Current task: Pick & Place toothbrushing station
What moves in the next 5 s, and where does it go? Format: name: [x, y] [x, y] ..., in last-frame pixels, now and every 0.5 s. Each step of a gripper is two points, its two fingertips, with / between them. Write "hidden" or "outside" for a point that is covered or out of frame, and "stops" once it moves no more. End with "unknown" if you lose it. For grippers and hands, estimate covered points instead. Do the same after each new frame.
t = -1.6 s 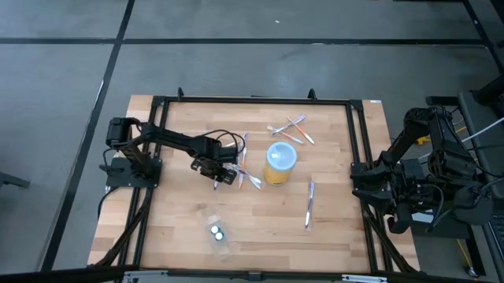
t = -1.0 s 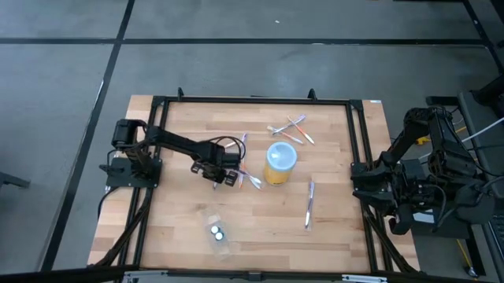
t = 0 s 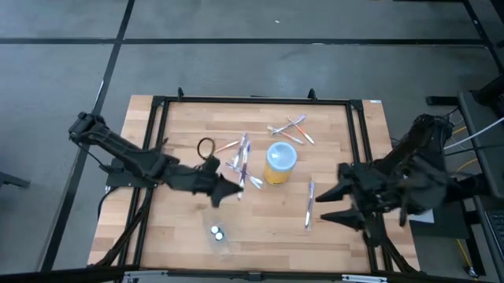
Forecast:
purple toothbrush: [244, 171] [242, 194] [240, 213] [240, 214] [241, 218] [263, 255] [253, 264] [236, 261] [229, 261] [225, 259] [215, 249]
robot's left gripper: [243, 189]/[243, 189] [243, 222]/[243, 223] [239, 233]/[239, 233] [239, 234]/[239, 235] [239, 232]/[238, 235] [239, 228]/[236, 238] [214, 193]/[217, 198] [185, 173]/[190, 175] [188, 178]/[193, 180] [191, 180]/[195, 182] [191, 181]/[196, 183]
robot's right gripper: [319, 216]/[314, 200] [268, 219]/[262, 206] [245, 210]/[241, 198] [240, 205]/[238, 198] [243, 210]/[243, 209] [261, 242]/[261, 241] [250, 259]/[250, 258] [230, 250]/[229, 249] [225, 254]/[224, 253] [225, 258]/[224, 257] [222, 259]/[216, 246]

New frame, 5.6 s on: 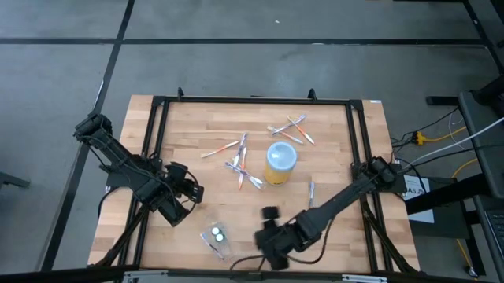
purple toothbrush: [310, 204] [310, 204] [310, 204] [310, 204] [310, 204] [310, 202] [303, 227] [296, 252] [297, 253] stops
robot's left gripper: [192, 180]/[196, 182] [195, 178]/[199, 180] [198, 184]/[202, 186] [200, 186]/[203, 188] [201, 186]/[204, 188] [202, 190]/[206, 191] [202, 190]/[205, 191] [205, 191]/[208, 193] stops
robot's right gripper: [263, 245]/[261, 234] [287, 229]/[293, 221] [298, 228]/[306, 225] [307, 221]/[315, 219] [307, 217]/[315, 215] [301, 207]/[308, 206] [297, 248]/[298, 248] [290, 238]/[296, 234] [278, 237]/[283, 232] [270, 230]/[276, 226] [270, 231]/[276, 227]

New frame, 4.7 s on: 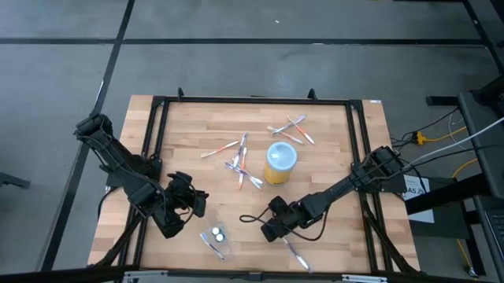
robot's left gripper: [205, 193]/[209, 195] [205, 194]/[208, 196] [205, 194]/[208, 196] [205, 192]/[209, 194] [206, 191]/[209, 194] [205, 192]/[209, 194] [205, 192]/[209, 194] [205, 193]/[208, 195] [205, 189]/[208, 191] [202, 184]/[205, 187] [202, 182]/[206, 184]
robot's right gripper: [268, 228]/[274, 223] [271, 234]/[277, 230] [270, 235]/[275, 230] [278, 240]/[283, 234] [276, 244]/[280, 237] [273, 242]/[276, 238] [271, 238]/[271, 238] [227, 223]/[227, 223] [217, 255]/[217, 255] [209, 257]/[209, 257] [208, 265]/[208, 265]

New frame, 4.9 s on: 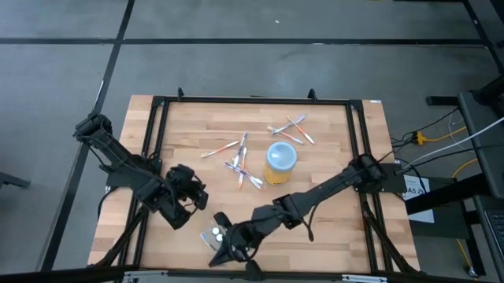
robot's left gripper: [202, 183]/[206, 185] [202, 184]/[206, 186] [203, 184]/[206, 186] [203, 186]/[207, 188] [206, 179]/[210, 181] [219, 154]/[223, 155] [228, 154]/[231, 156] [244, 128]/[247, 130] stops
robot's right gripper: [208, 264]/[208, 264] [205, 260]/[205, 260] [207, 264]/[207, 264] [208, 260]/[205, 253] [223, 265]/[216, 253] [261, 221]/[260, 209] [273, 213]/[273, 202] [273, 209]/[275, 198] [275, 209]/[277, 199] [277, 213]/[279, 202] [279, 216]/[281, 205]

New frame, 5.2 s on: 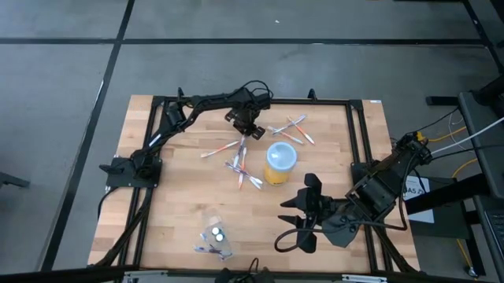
purple toothbrush: [239, 151] [239, 150] [236, 146] [228, 172] [233, 222] [231, 237] [227, 244] stops
robot's left gripper: [244, 134]/[247, 136] [247, 133]/[249, 134] [251, 125]/[251, 125] [237, 142]/[237, 142] [232, 206]/[232, 206] [229, 220]/[230, 220] [231, 228]/[231, 228] [228, 234]/[230, 238] [225, 228]/[231, 240] [222, 181]/[227, 190] [207, 155]/[211, 161]
robot's right gripper: [279, 217]/[281, 206] [280, 219]/[282, 208] [280, 219]/[282, 208] [284, 218]/[286, 206] [292, 212]/[295, 200] [296, 209]/[298, 197] [295, 208]/[298, 196] [295, 209]/[297, 196] [296, 211]/[298, 199] [298, 205]/[301, 194] [308, 176]/[314, 170]

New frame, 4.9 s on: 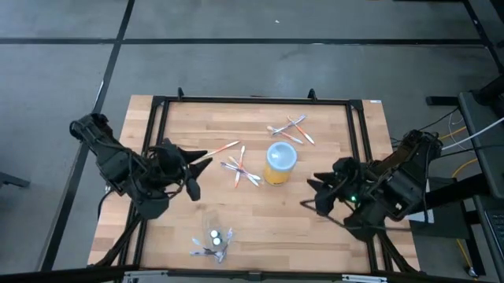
robot's left gripper: [208, 152]/[212, 158] [213, 166]/[215, 173] [242, 166]/[240, 174] [248, 165]/[247, 172] [249, 169]/[248, 176] [246, 166]/[249, 173] [241, 165]/[248, 166] [236, 171]/[243, 169] [236, 170]/[243, 168] [238, 171]/[244, 169] [237, 170]/[237, 169]
robot's right gripper: [308, 180]/[314, 175] [301, 170]/[307, 163] [298, 174]/[303, 167] [307, 191]/[310, 183] [318, 199]/[319, 189] [319, 201]/[320, 191] [319, 207]/[319, 196] [324, 217]/[323, 204] [324, 219]/[323, 206] stops

